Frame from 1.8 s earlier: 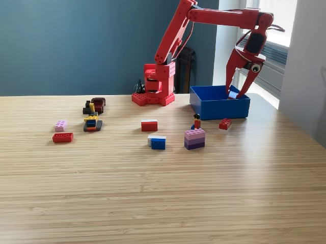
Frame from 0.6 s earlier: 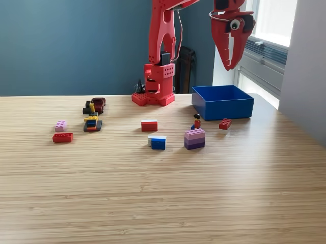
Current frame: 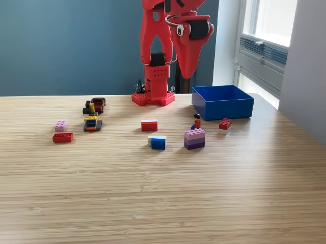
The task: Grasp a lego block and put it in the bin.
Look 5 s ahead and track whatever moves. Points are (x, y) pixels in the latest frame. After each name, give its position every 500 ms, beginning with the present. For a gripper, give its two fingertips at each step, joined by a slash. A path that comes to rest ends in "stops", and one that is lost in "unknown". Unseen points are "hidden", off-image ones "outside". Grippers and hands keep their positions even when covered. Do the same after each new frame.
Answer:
blue and white lego block: (157, 142) (157, 142) (157, 142) (157, 142) (157, 142) (157, 142) (157, 142) (160, 134) (187, 111) (230, 82) (235, 78)
gripper: (187, 79)/(187, 79) (179, 84)/(179, 84) (175, 93)/(175, 93) (165, 107)/(166, 108) (161, 122)/(159, 130) (161, 135)/(159, 146) (157, 144)/(155, 148) (156, 140)/(155, 144) (181, 111)/(182, 115) (229, 85)/(234, 86) (231, 82)/(237, 83)

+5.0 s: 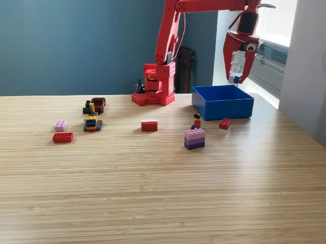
blue and white lego block: (235, 78) (217, 101) stops
gripper: (231, 82)/(237, 83) (230, 83)/(240, 86) (219, 87)/(220, 87) (209, 91)/(210, 92) (208, 93)/(208, 93) (208, 96)/(208, 96) (203, 99)/(204, 100) (203, 98)/(204, 99) (186, 107)/(187, 107) (159, 107)/(159, 108) (148, 108)/(148, 113)

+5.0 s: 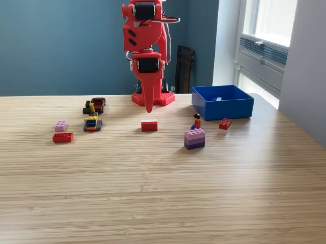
blue bin: (223, 102) (223, 102) (223, 102) (223, 102) (223, 102) (223, 102) (223, 102) (223, 102) (227, 103) (234, 103) (234, 103)
blue and white lego block: (217, 101) (217, 101) (217, 101) (217, 101) (217, 101) (217, 101) (217, 101) (218, 101) (221, 101) (226, 101) (226, 101)
red and white lego block: (149, 126) (149, 126) (149, 126) (150, 126) (153, 106) (203, 82) (229, 76) (231, 87) (233, 100) (235, 102) (235, 102)
gripper: (148, 108)/(148, 113) (150, 112)/(150, 118) (151, 121)/(150, 129) (151, 129)/(151, 133) (151, 114)/(151, 118) (201, 83)/(204, 84) (229, 75)/(235, 77) (226, 92)/(231, 94) (234, 99)/(249, 106) (248, 84)/(263, 87) (249, 61)/(256, 61)

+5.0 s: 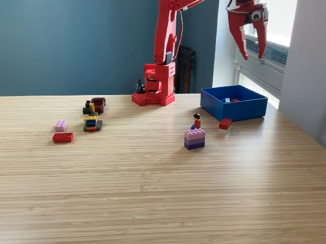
gripper: (249, 61)/(256, 61) (211, 84)/(215, 85) (210, 85)/(213, 86) (196, 89)/(198, 90) (145, 98)/(145, 103) (105, 99)/(99, 102) (84, 98)/(77, 99) (78, 105)/(71, 105) (77, 106)/(66, 106) (78, 111)/(64, 111) (71, 112)/(57, 111)

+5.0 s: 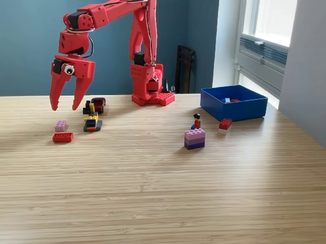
pink lego block: (61, 126) (61, 126) (61, 126) (61, 126) (58, 126) (54, 126) (54, 126) (54, 126) (66, 126) (78, 126) (110, 104)
gripper: (71, 112)/(58, 111) (72, 121)/(60, 122) (64, 119)/(51, 119) (67, 120)/(51, 121) (73, 124)/(59, 126) (67, 116)/(51, 119) (63, 118)/(46, 121) (64, 125)/(51, 129) (63, 126)/(58, 128) (77, 126)/(72, 128) (94, 102)/(91, 104)

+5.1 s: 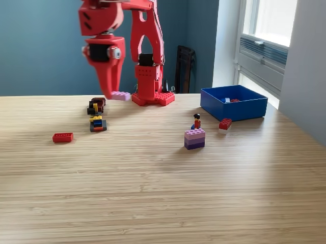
pink lego block: (120, 96) (169, 86) (218, 75) hidden hidden hidden hidden hidden hidden hidden hidden
gripper: (118, 98)/(115, 99) (202, 84)/(204, 86) (215, 79)/(219, 80) (228, 89)/(232, 90) (238, 90)/(257, 95) (235, 64)/(238, 64) (168, 81)/(168, 81) (165, 88)/(165, 89) (162, 96)/(162, 97) (180, 98)/(186, 101) (209, 93)/(227, 95)

